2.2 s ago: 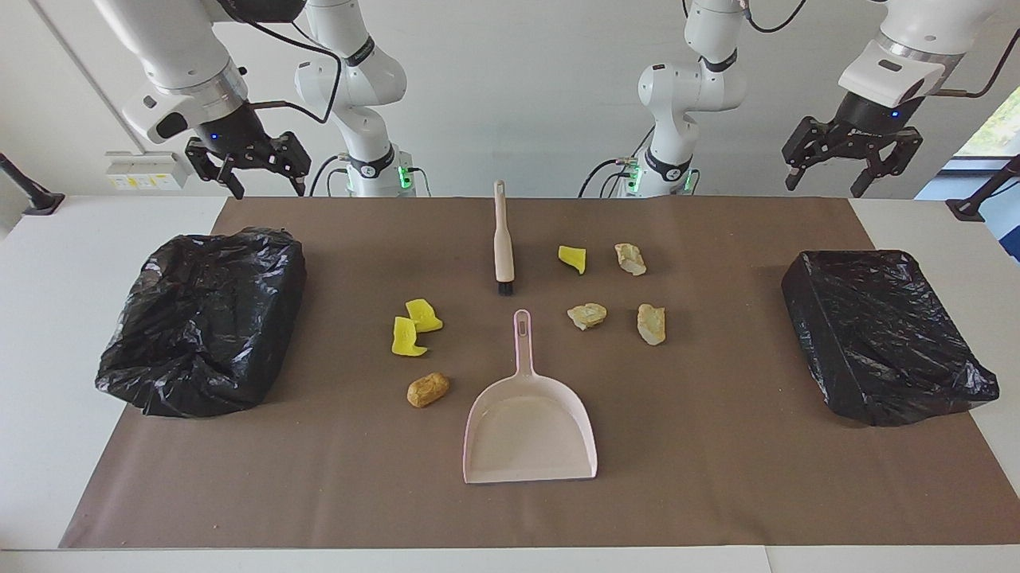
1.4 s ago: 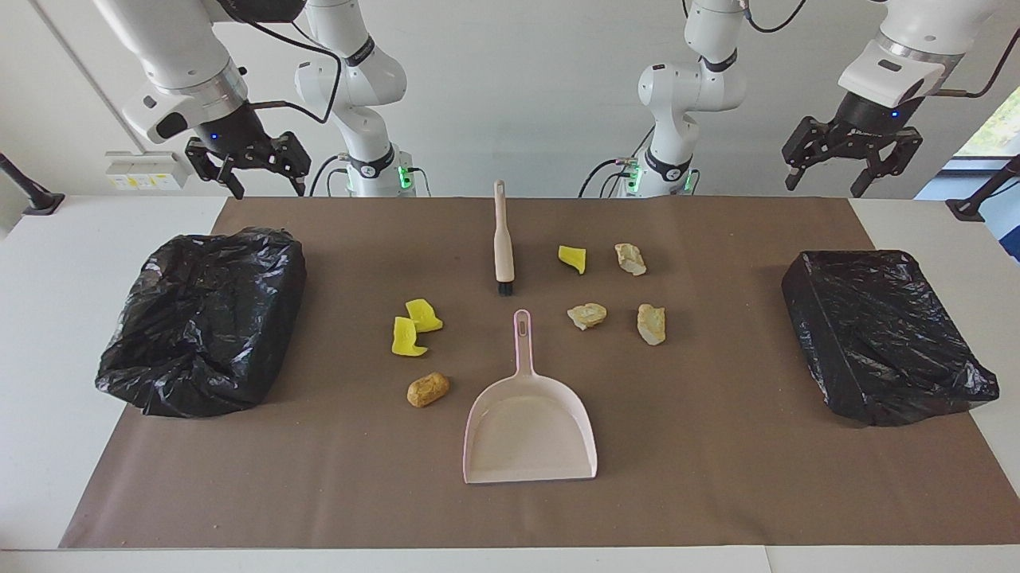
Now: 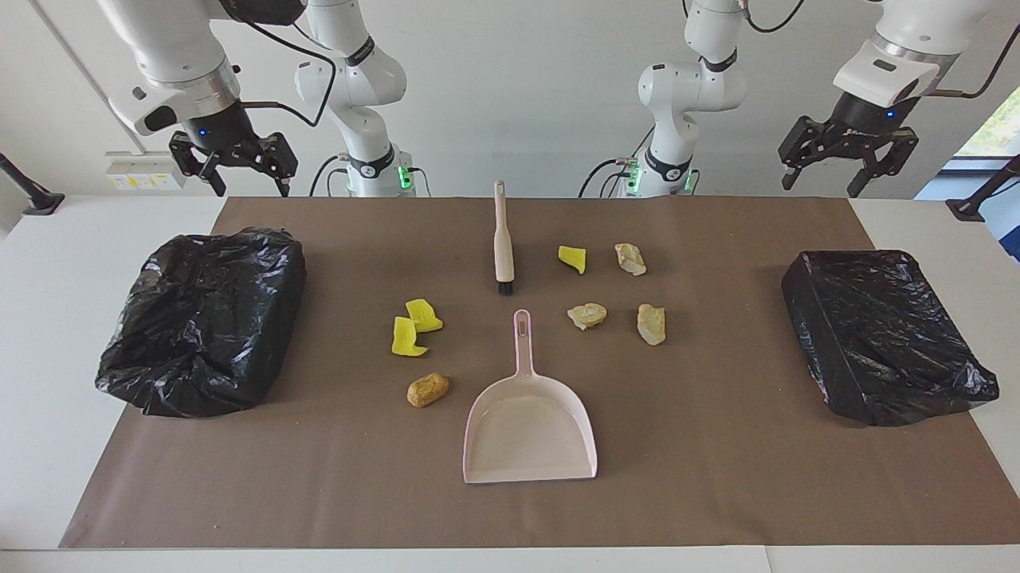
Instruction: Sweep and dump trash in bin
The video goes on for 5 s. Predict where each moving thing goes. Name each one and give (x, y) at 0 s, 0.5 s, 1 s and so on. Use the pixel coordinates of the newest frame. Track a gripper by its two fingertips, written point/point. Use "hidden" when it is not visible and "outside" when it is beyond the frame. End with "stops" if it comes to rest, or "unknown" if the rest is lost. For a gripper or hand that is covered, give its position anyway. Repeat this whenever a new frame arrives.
beige hand brush: (502, 239) (502, 239) (502, 239) (502, 239) (502, 239) (502, 239) (502, 239) (502, 240) (509, 245) (540, 261) (602, 294)
robot's left gripper: (789, 187)/(850, 193) (747, 188)/(807, 197) (669, 202)/(723, 209) (592, 209)/(639, 214) (524, 215)/(565, 218) (496, 215)/(534, 218) (488, 206)/(522, 210) (491, 213)/(517, 215) (500, 217)/(510, 217) (532, 228)/(543, 228) (583, 258)/(594, 258)
robot's right gripper: (225, 193)/(284, 193) (216, 173)/(277, 174) (216, 172)/(278, 172) (216, 172)/(278, 172) (216, 172)/(278, 173) (216, 172)/(278, 173) (216, 172)/(277, 173) (215, 172)/(276, 173) (214, 172)/(276, 173) (214, 173)/(276, 173) (290, 247)/(348, 244)

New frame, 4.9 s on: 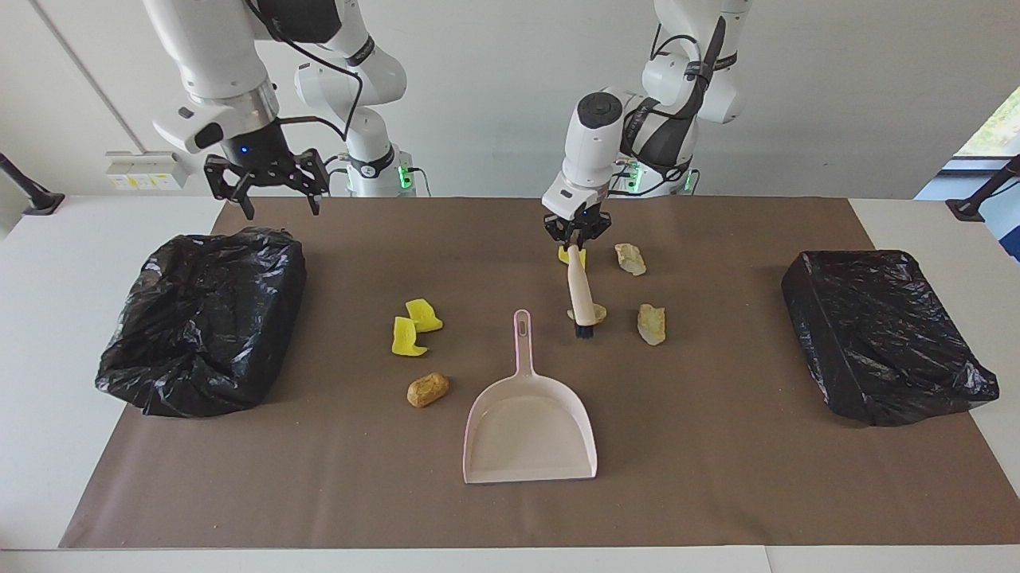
beige hand brush: (580, 285) (659, 316) (705, 327) (701, 326) (682, 322) (657, 317) (629, 308) (645, 281) (663, 255) (657, 235) (628, 235)
pink dustpan: (529, 412) (529, 412) (529, 412) (529, 412) (529, 412) (529, 412) (516, 427) (491, 370) (492, 319) (488, 304) (484, 304)
bread piece: (650, 323) (650, 323) (650, 323) (650, 323) (650, 323) (636, 319) (611, 313) stops
robot's left gripper: (566, 249)/(577, 249) (640, 277)/(651, 277) (702, 288)/(714, 288) (691, 285)/(702, 286) (675, 282)/(686, 283) (655, 278)/(667, 280) (628, 271)/(640, 273) (641, 242)/(653, 244) (647, 221)/(658, 218) (630, 203)/(640, 198) (603, 211)/(611, 207)
robot's right gripper: (255, 216)/(315, 212) (379, 296)/(431, 297) (458, 332)/(506, 332) (493, 349)/(540, 349) (502, 349)/(546, 348) (510, 354)/(535, 353) (490, 362)/(505, 359) (444, 308)/(459, 302) (441, 274)/(451, 265) (433, 281)/(437, 269) (440, 289)/(443, 277)

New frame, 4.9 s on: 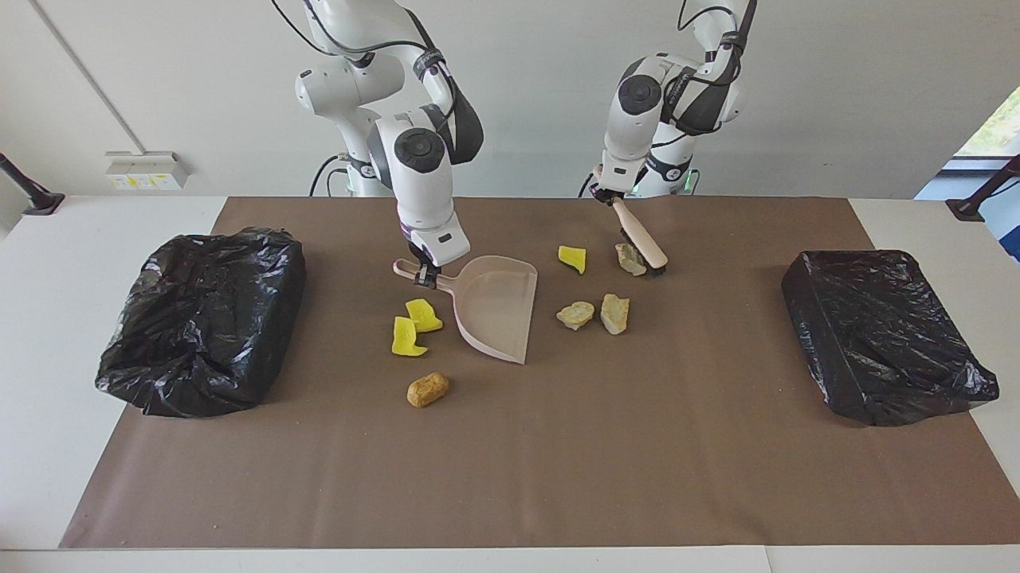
beige hand brush: (634, 229) (611, 250) (586, 267) (550, 267) (518, 261) (568, 290) (614, 308) (602, 306) (552, 285) (552, 268) (572, 241)
bread piece: (630, 259) (604, 280) (575, 294) (549, 294) (548, 287) (545, 288) (551, 288) (553, 288) (530, 281) stops
bread piece: (575, 315) (575, 315) (558, 317) (553, 324) (549, 320) (548, 320) (548, 320) (539, 316) (498, 300) stops
bread piece: (615, 314) (615, 314) (594, 332) (593, 333) (593, 333) (593, 333) (593, 333) (573, 322) (525, 296) stops
robot's left gripper: (608, 204)/(617, 200) (586, 226)/(595, 222) (561, 240)/(571, 237) (531, 235)/(541, 234) (502, 227)/(513, 227) (553, 249)/(565, 248) (608, 270)/(619, 270) (600, 271)/(611, 272) (545, 243)/(556, 245) (541, 233)/(552, 234) (557, 213)/(567, 210)

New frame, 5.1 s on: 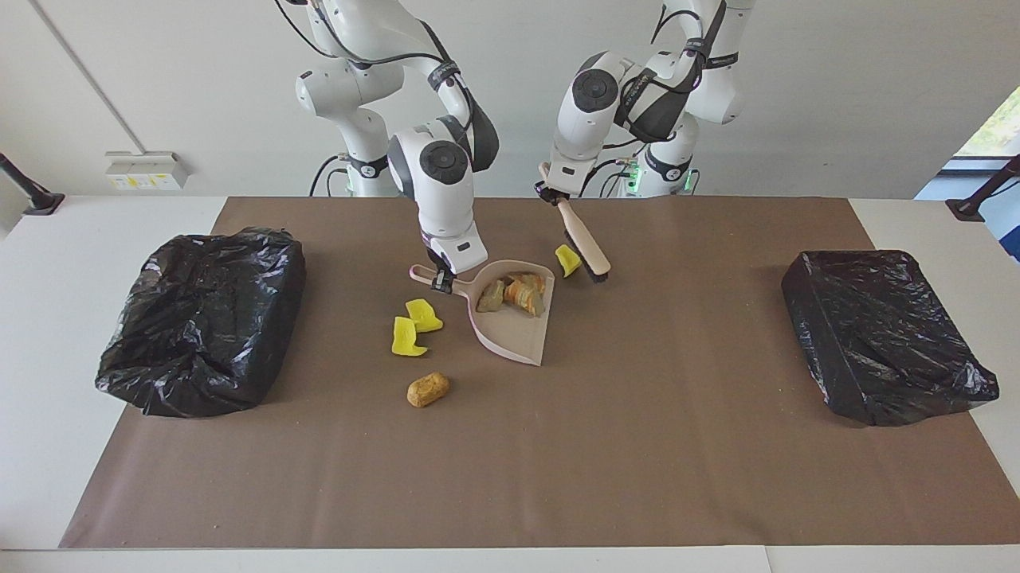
beige hand brush: (579, 231) (571, 216) (562, 228) (563, 259) (554, 288) (530, 289) (514, 284) (525, 291) (534, 294) (535, 279) (558, 262)
yellow sponge scrap: (569, 259) (569, 259) (570, 266) (567, 298) (551, 330) (534, 332) (522, 334) (529, 337) (533, 337) (540, 331) (542, 326)
robot's left gripper: (554, 204)/(563, 200) (544, 188)/(551, 182) (528, 212)/(534, 206) (539, 247)/(546, 241) (530, 264)/(540, 263) (518, 258)/(528, 259) (504, 249)/(515, 251) (517, 255)/(528, 257) (524, 259)/(535, 260) (523, 241)/(534, 242) (542, 211)/(554, 211)

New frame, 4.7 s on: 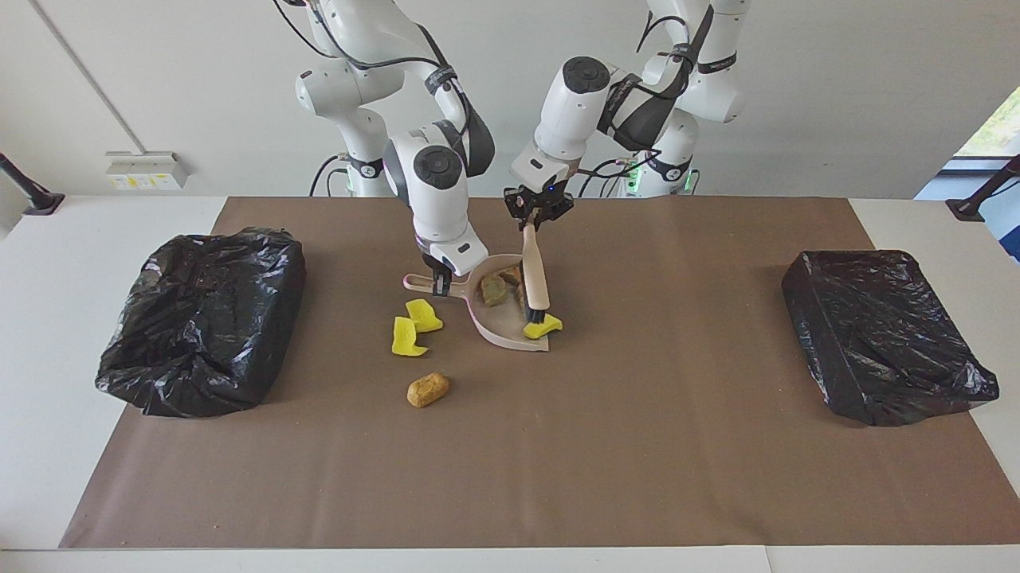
beige hand brush: (534, 267) (576, 258) (562, 252) (547, 243) (531, 228) (531, 221) stops
pink dustpan: (491, 299) (491, 299) (465, 315) (429, 331) (362, 333) (277, 304) (208, 279) (168, 268) (150, 261) (155, 245) (236, 264)
yellow sponge scrap: (542, 326) (542, 326) (509, 345) (463, 364) (375, 373) (285, 341) (225, 315) (210, 313) (231, 322) stops
bread piece: (521, 274) (521, 274) (502, 287) (474, 301) (411, 306) (328, 277) (259, 254) (230, 249) (235, 259) stops
bread piece: (494, 288) (494, 288) (467, 300) (431, 311) (363, 312) (282, 284) (220, 260) (202, 256) (223, 274) (228, 282) (228, 283)
bread piece: (529, 301) (531, 301) (506, 317) (469, 333) (396, 339) (310, 310) (246, 286) (228, 283) (252, 295) stops
robot's left gripper: (522, 229)/(533, 230) (563, 219)/(574, 218) (569, 230)/(580, 228) (529, 211)/(539, 210) (517, 199)/(527, 198) (520, 199)/(532, 199) (519, 213)/(556, 211) (553, 224)/(597, 227) (633, 219)/(688, 227) (734, 173)/(798, 181) (782, 171)/(847, 178)
robot's right gripper: (444, 296)/(445, 284) (444, 296)/(446, 284) (416, 301)/(420, 288) (369, 309)/(376, 296) (296, 300)/(307, 288) (207, 272)/(219, 260) (122, 242)/(133, 230) (88, 239)/(96, 226) (89, 239)/(93, 224) (46, 183)/(55, 169) (162, 213)/(177, 204)

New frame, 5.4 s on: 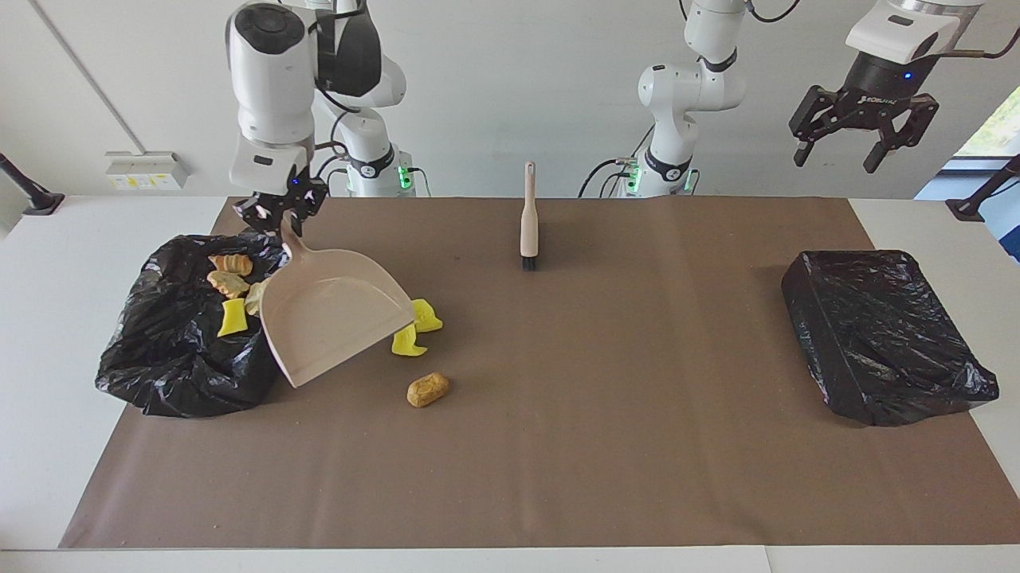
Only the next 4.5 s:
beige hand brush: (529, 216) (529, 216) hidden hidden hidden (529, 216) (529, 216) (529, 217) (529, 220) (504, 236)
pink dustpan: (331, 306) (460, 357) (517, 360) (541, 361) stops
robot's left gripper: (802, 163)/(867, 168) (799, 160)/(864, 165) (797, 157)/(861, 162) (795, 156)/(859, 161) (788, 155)/(852, 161) (717, 214)/(779, 226) (627, 263)/(681, 279) (528, 289)/(573, 301) (525, 293)/(568, 302) (514, 291)/(557, 298)
robot's right gripper: (283, 243)/(300, 237) (438, 298)/(454, 296) (528, 303)/(543, 303) (526, 310)/(546, 310) (508, 287)/(551, 286) (521, 212)/(561, 210) (504, 182)/(541, 180) (507, 189)/(542, 187) (523, 192)/(533, 191) (499, 203)/(510, 202)

